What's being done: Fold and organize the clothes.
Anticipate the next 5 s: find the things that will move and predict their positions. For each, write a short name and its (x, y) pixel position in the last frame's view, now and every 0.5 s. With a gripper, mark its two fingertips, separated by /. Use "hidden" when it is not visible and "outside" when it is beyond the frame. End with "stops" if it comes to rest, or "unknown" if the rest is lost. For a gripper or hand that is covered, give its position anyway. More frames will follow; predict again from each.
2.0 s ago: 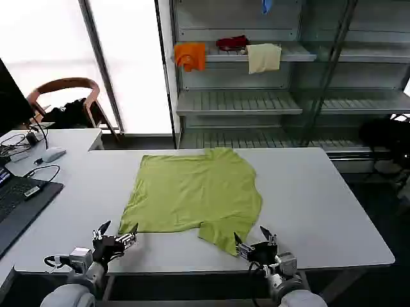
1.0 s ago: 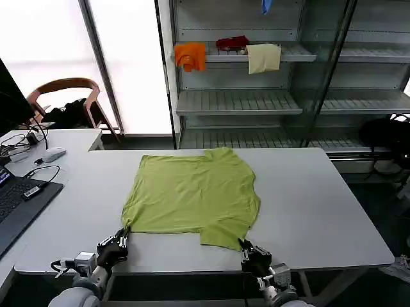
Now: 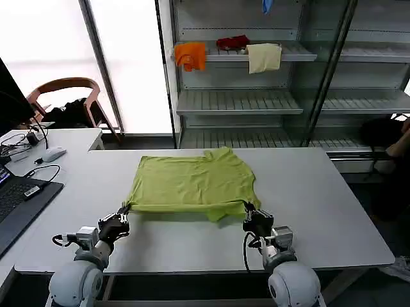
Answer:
green T-shirt: (193, 185) (193, 180) (194, 180) (194, 180) (194, 180) (193, 180) (194, 182) (193, 193) (189, 214) (188, 224) (187, 225)
robot's left gripper: (129, 203)/(129, 203) (131, 190)/(131, 190) (121, 186)/(143, 187) (118, 183)/(140, 185) (122, 193)/(143, 194) (133, 199)/(133, 199) (135, 201)/(135, 201) (127, 216)/(127, 216) (115, 244)/(116, 244) (98, 250)/(124, 249) (105, 210)/(130, 210)
robot's right gripper: (242, 187)/(242, 187) (236, 173)/(237, 173) (228, 168)/(249, 164) (237, 172)/(257, 168) (242, 191)/(256, 188) (247, 197)/(247, 197) (248, 201)/(248, 201) (252, 216)/(252, 216) (255, 236)/(255, 236) (244, 235)/(267, 229) (229, 190)/(251, 184)

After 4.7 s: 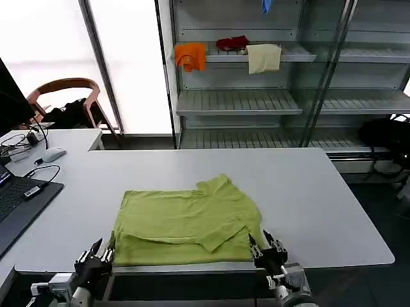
green T-shirt: (188, 225) (187, 225) (186, 226) (186, 226) (186, 226) (186, 224) (185, 225) (185, 231) (187, 235) (189, 237) (190, 236)
robot's left gripper: (97, 238)/(123, 237) (111, 196)/(134, 197) (120, 188)/(140, 190) (130, 192)/(131, 192) (133, 193)/(133, 193) (132, 190)/(132, 190) (131, 189)/(131, 189) (130, 207)/(130, 207) (121, 218)/(143, 222) (116, 214)/(138, 217) (110, 222)/(133, 222)
robot's right gripper: (240, 217)/(264, 211) (224, 180)/(244, 175) (219, 177)/(238, 172) (223, 177)/(223, 177) (222, 177)/(222, 177) (225, 174)/(225, 174) (232, 180)/(232, 180) (234, 204)/(234, 204) (229, 215)/(251, 208) (239, 215)/(260, 208) (240, 188)/(263, 183)

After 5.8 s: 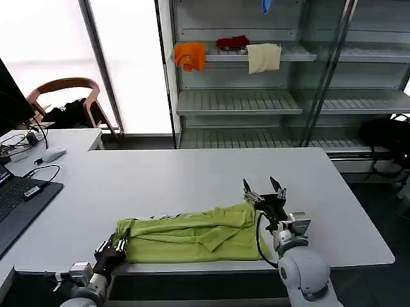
green T-shirt: (192, 236) (175, 233) (127, 227) (126, 227) (140, 229) (148, 230) stops
robot's left gripper: (125, 230)/(125, 230) (114, 219)/(114, 219) (55, 192)/(55, 192) (111, 190)/(111, 190) (162, 204)/(162, 204) (169, 212)/(191, 218) (178, 213)/(200, 218) (116, 209)/(139, 209) (103, 219)/(125, 216) (117, 222)/(120, 222) (123, 221)/(123, 221)
robot's right gripper: (245, 174)/(268, 172) (250, 173)/(273, 171) (255, 175)/(277, 172) (257, 179)/(279, 176) stops

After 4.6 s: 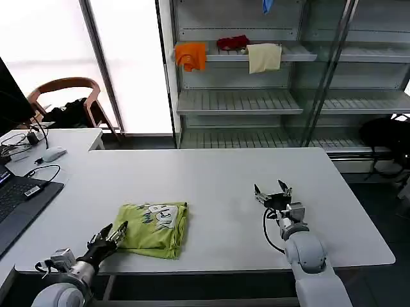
green T-shirt: (149, 230) (150, 230) (111, 216) (72, 202) (81, 202) (122, 209) (147, 214) stops
robot's left gripper: (120, 223)/(120, 223) (122, 220)/(122, 220) (109, 212)/(109, 212) (49, 180)/(49, 180) (94, 182)/(95, 182) (149, 184)/(169, 197) (180, 180)/(202, 190) (144, 172)/(168, 178) (118, 170)/(142, 172) (108, 170)/(133, 171) (105, 172)/(129, 172)
robot's right gripper: (255, 180)/(276, 176) (256, 180)/(277, 175) (256, 179)/(276, 175) (255, 180)/(276, 176) (265, 187)/(285, 184) (263, 188)/(284, 185) (243, 184)/(263, 180) (198, 193)/(217, 191) (171, 209)/(190, 206) (169, 210)/(169, 210) (172, 210)/(172, 210)

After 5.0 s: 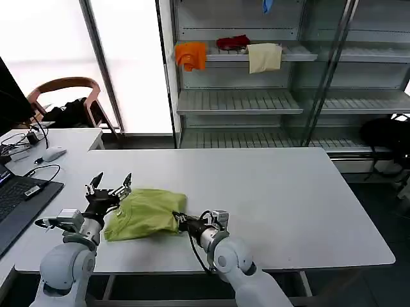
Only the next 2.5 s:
green T-shirt: (147, 214) (172, 214) (190, 214) (200, 214) stops
robot's left gripper: (105, 172)/(129, 172) (106, 175)/(130, 174) (109, 177)/(133, 177) (111, 179)/(135, 179) (109, 180)/(133, 180) (104, 182)/(128, 181)
robot's right gripper: (172, 210)/(172, 210) (191, 207)/(191, 207) (216, 208)/(234, 205) (222, 218)/(241, 209) (229, 222)/(249, 211) (268, 200)/(291, 192)

